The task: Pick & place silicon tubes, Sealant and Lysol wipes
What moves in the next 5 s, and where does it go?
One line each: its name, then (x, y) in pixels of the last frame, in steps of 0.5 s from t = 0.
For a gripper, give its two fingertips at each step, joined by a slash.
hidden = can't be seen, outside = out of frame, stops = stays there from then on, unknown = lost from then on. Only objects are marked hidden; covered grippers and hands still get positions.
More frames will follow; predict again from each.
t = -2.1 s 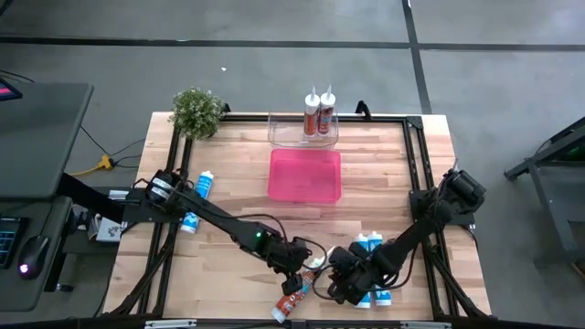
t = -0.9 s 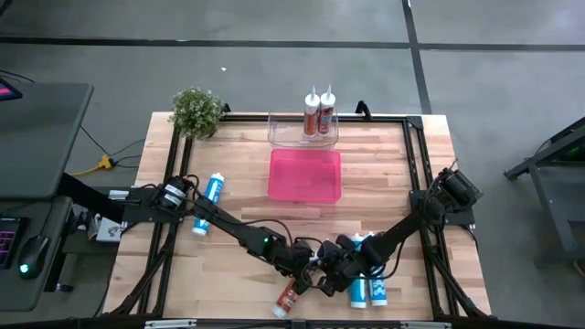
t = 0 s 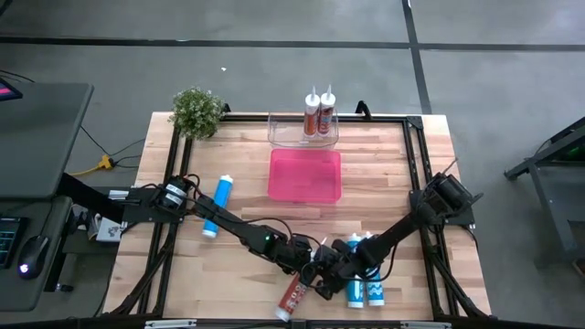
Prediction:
red sealant tube with white nozzle: (300, 283) (296, 281) (294, 281) (293, 282) (295, 282) (296, 282) (298, 275) (306, 259) (317, 236) (322, 196) (320, 154)
blue silicone tube: (218, 207) (226, 207) (232, 209) (239, 211) (246, 212) (253, 214) (259, 215) stops
robot's left gripper: (297, 269)/(311, 279) (296, 269)/(310, 280) (293, 270)/(306, 282) (293, 271)/(301, 278) (296, 270)/(303, 278) (299, 267)/(306, 275) (307, 264)/(312, 273) (315, 249)/(320, 259) (331, 232)/(336, 244) (331, 175)/(339, 185) (323, 132)/(334, 139)
robot's right gripper: (316, 274)/(316, 274) (310, 270)/(310, 270) (308, 271)/(308, 271) (308, 271)/(308, 271) (311, 274)/(311, 274) (322, 267)/(322, 267) (326, 275)/(326, 275) (331, 272)/(331, 271) (349, 234)/(349, 234) (371, 206)/(371, 206) (373, 206)/(373, 206)

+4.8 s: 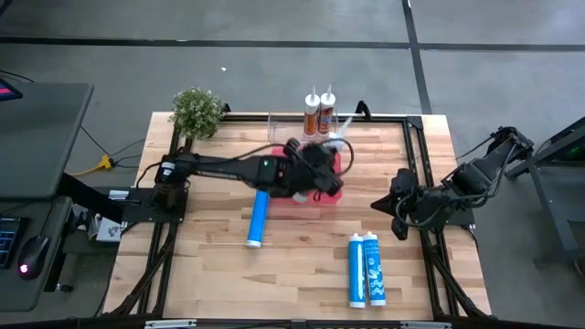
red sealant tube with white nozzle: (319, 167) (321, 134) (310, 129) (300, 124) (295, 121) stops
robot's left gripper: (324, 148)/(334, 157) (321, 117)/(333, 121) (301, 114)/(313, 115) (293, 107)/(304, 107) (285, 98)/(296, 97) (285, 101)/(296, 99) (286, 103)/(297, 102) (282, 103)/(299, 101) (285, 104)/(299, 103) (286, 103)/(298, 103) (292, 104)/(306, 107)

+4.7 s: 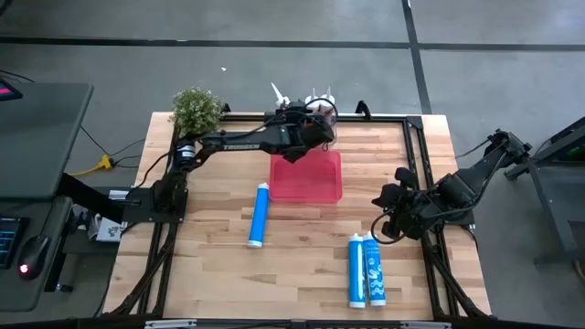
blue silicone tube: (259, 215) (259, 215) (259, 215) (259, 215) (259, 215) (259, 215) (258, 215) (252, 214) (237, 212) (215, 210) (194, 207)
robot's left gripper: (285, 99)/(298, 99) (294, 112)/(308, 116) (289, 140)/(303, 147) (281, 178)/(294, 181) (272, 207)/(285, 211) (257, 218)/(275, 223) (255, 207)/(275, 214) (260, 214)/(280, 219) (241, 209)/(262, 212) (211, 206)/(232, 206) (188, 209)/(209, 208)
robot's right gripper: (373, 201)/(373, 201) (377, 202)/(377, 202) (382, 196)/(382, 196) (385, 195)/(385, 195) stops

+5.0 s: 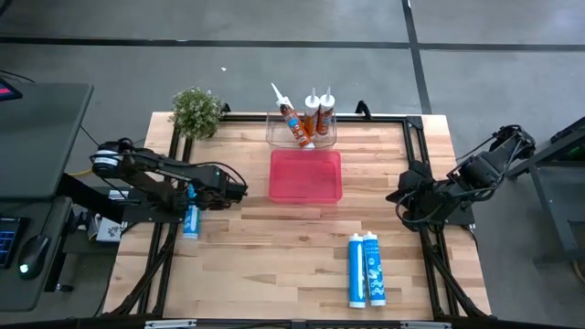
blue silicone tube: (194, 207) (198, 206) (203, 204) (208, 202) (213, 197) (218, 193) (226, 186) (242, 172) (264, 163) (286, 159) (295, 162)
robot's left gripper: (188, 209)/(209, 208) (190, 211)/(210, 210) (195, 206)/(215, 204) (201, 205)/(215, 203) (203, 203)/(215, 202) (215, 195)/(226, 197) (219, 189)/(229, 191) (247, 171)/(255, 176) (264, 159)/(270, 167) (283, 153)/(285, 165) (299, 159)/(299, 170)

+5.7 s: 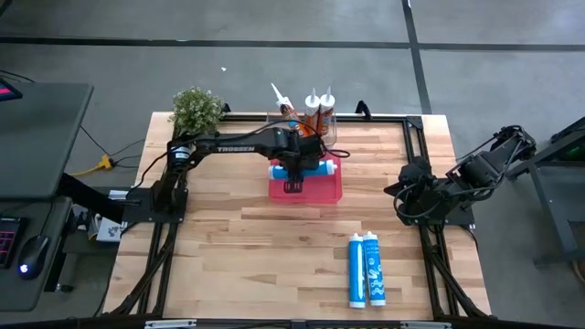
robot's left gripper: (300, 166)/(300, 177) (302, 171)/(301, 182) (302, 170)/(301, 181) (301, 163)/(301, 183) (306, 178)/(309, 189) (310, 208)/(310, 208) (281, 239)/(281, 239) (259, 254)/(259, 254) stops
robot's right gripper: (385, 190)/(385, 190) (385, 190)/(385, 190) (385, 190)/(385, 190) (385, 192)/(385, 192) (394, 194)/(394, 194) (398, 201)/(398, 201) (388, 246)/(388, 246) (390, 268)/(392, 267) (379, 273)/(390, 268) (368, 258)/(379, 255) (361, 251)/(373, 248)

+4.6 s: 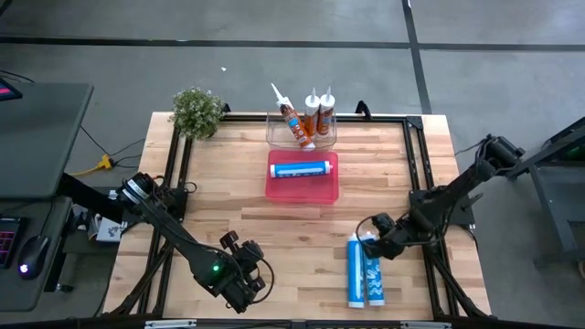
blue silicone tube: (373, 269) (372, 271) (373, 271) (375, 270) (378, 268) (373, 251) (369, 235) (365, 218) (366, 213) (366, 208) (353, 205)
blue silicone tube: (356, 271) (352, 271) (348, 271) (347, 271) (348, 271) (354, 271) (360, 271) (366, 271) (368, 271) (372, 271) (378, 270)
robot's left gripper: (258, 255)/(258, 255) (256, 254)/(256, 254) (256, 255)/(256, 255) (256, 255)/(256, 255) (256, 255)/(256, 255) (259, 257)/(259, 257) (283, 259)/(283, 259) (330, 246)/(330, 246) (344, 218)/(344, 218) (348, 207)/(352, 216) (346, 201)/(353, 214)
robot's right gripper: (368, 255)/(380, 251) (359, 253)/(372, 249) (360, 248)/(373, 246) (362, 246)/(372, 243) (362, 245)/(372, 241) (356, 229)/(365, 226) (356, 217)/(363, 212) (357, 203)/(359, 194) (360, 199)/(361, 188) (362, 196)/(362, 185) (353, 192)/(352, 181)

